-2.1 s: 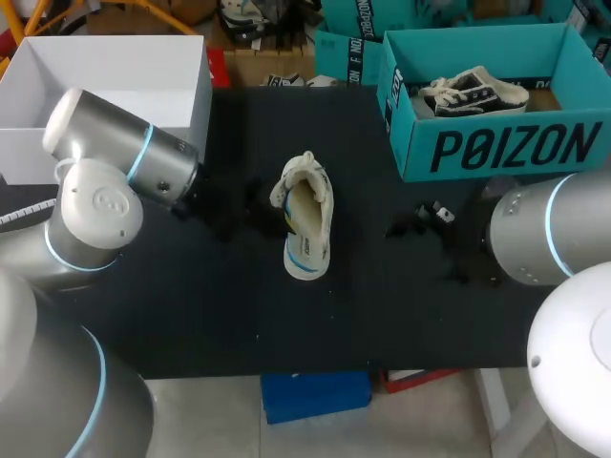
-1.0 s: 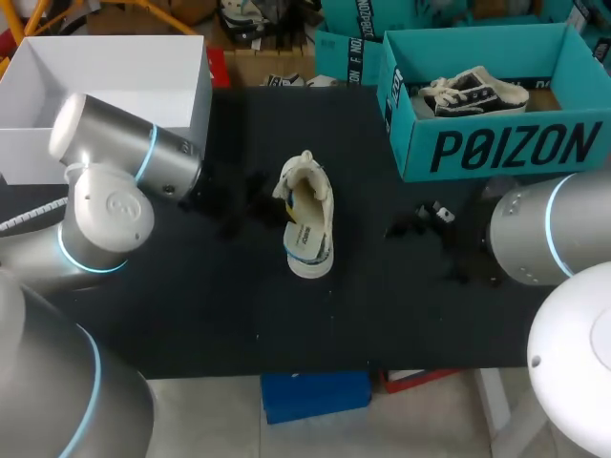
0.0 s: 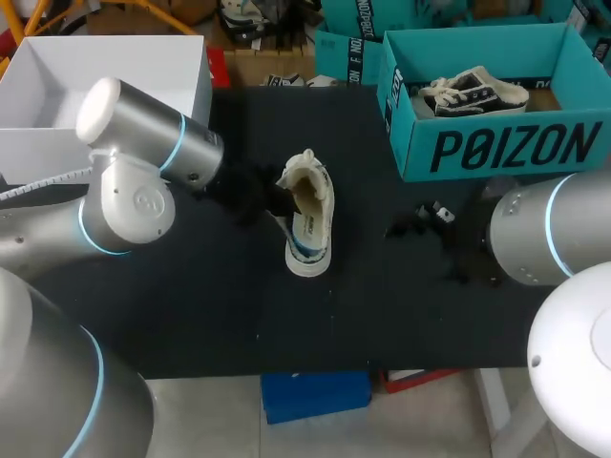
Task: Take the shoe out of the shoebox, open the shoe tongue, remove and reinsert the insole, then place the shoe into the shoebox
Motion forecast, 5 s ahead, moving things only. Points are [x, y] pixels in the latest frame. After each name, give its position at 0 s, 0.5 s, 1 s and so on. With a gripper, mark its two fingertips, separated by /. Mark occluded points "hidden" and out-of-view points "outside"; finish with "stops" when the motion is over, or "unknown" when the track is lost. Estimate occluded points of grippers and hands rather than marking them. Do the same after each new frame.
robot's left gripper: [303, 206]/[303, 207] [296, 204]/[296, 204] [298, 200]/[297, 201] [313, 188]/[298, 203] [317, 197]/[295, 216] [290, 213]/[290, 214] [293, 225]/[293, 225] [294, 232]/[294, 232] [299, 235]/[299, 235] [306, 219]/[306, 219] [306, 235]/[306, 235]

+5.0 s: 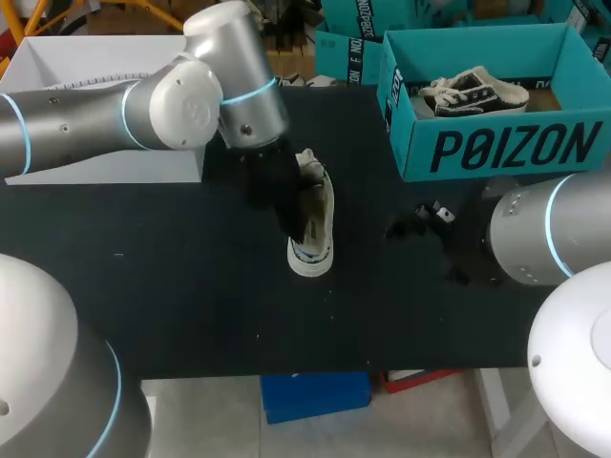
robot's left gripper: [306, 235]/[306, 235] [313, 247]/[313, 247] [320, 227]/[320, 227] [298, 204]/[280, 206] [300, 200]/[254, 208] [303, 201]/[262, 209] [301, 202]/[264, 211] [306, 203]/[273, 211] [310, 202]/[277, 210] [301, 182]/[295, 185] [290, 163]/[290, 163]

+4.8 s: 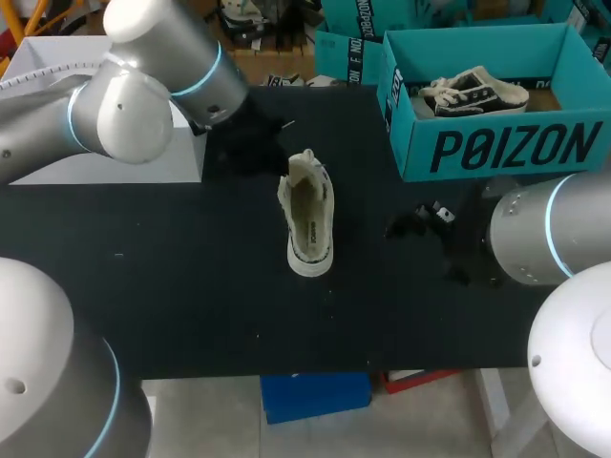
robot's left gripper: [290, 168]/[290, 168] [294, 147]/[294, 147] [293, 159]/[293, 159] [300, 183]/[300, 183] [307, 191]/[307, 191] [288, 167]/[288, 167] [310, 174]/[310, 174] [304, 190]/[304, 190] [294, 171]/[294, 171] [286, 174]/[266, 181] [289, 186]/[267, 194]

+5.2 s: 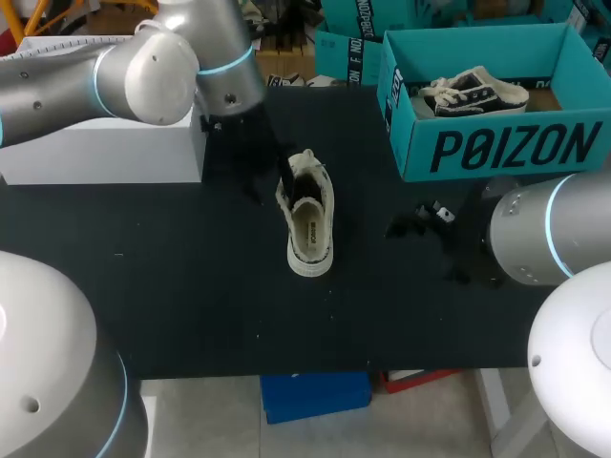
canvas sneaker: [308, 214] [308, 214] [308, 214] [308, 212] [308, 210] [307, 191] [290, 153] [236, 107] [152, 76] [96, 74] [65, 71]
white insole with blue edge: [309, 217] [309, 217] [309, 217] [309, 216] [309, 214] [309, 194] [293, 156] [239, 111] [157, 80] [101, 78] [70, 75]
robot's left gripper: [291, 191]/[268, 198] [300, 200]/[278, 205] [297, 205]/[277, 208] [295, 204]/[279, 207] [293, 204]/[292, 205] [296, 183]/[295, 183] [281, 144]/[280, 145] [231, 91]/[229, 92] [125, 70]/[124, 71] [67, 85]/[67, 86] [43, 82]/[42, 84]

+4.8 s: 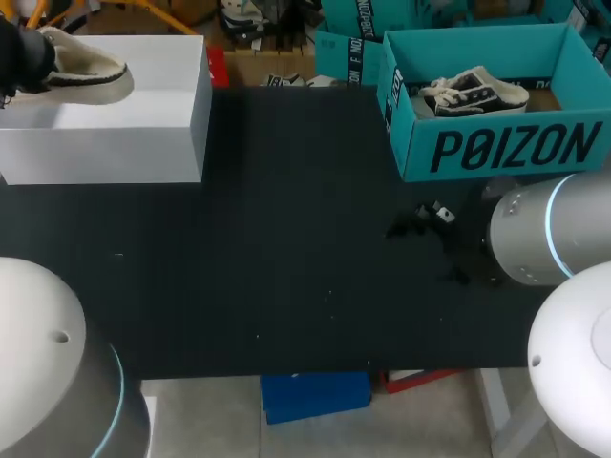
canvas sneaker: [63, 73] [69, 70] [84, 78] [87, 80] [87, 80] [95, 90] [104, 103] [108, 115] [109, 123] [111, 125] [111, 128]
white insole with blue edge: [68, 76] [74, 73] [88, 81] [91, 83] [91, 83] [98, 93] [107, 106] hidden hidden hidden hidden
robot's left gripper: [47, 83]/[47, 85] [54, 78]/[53, 80] [82, 86]/[82, 88] [81, 87]/[81, 89] [81, 87]/[81, 89] [84, 97]/[83, 98] [102, 110]/[102, 111] [109, 125]/[108, 126] [109, 137]/[108, 138] [113, 132]/[111, 139] [117, 106]/[106, 137]

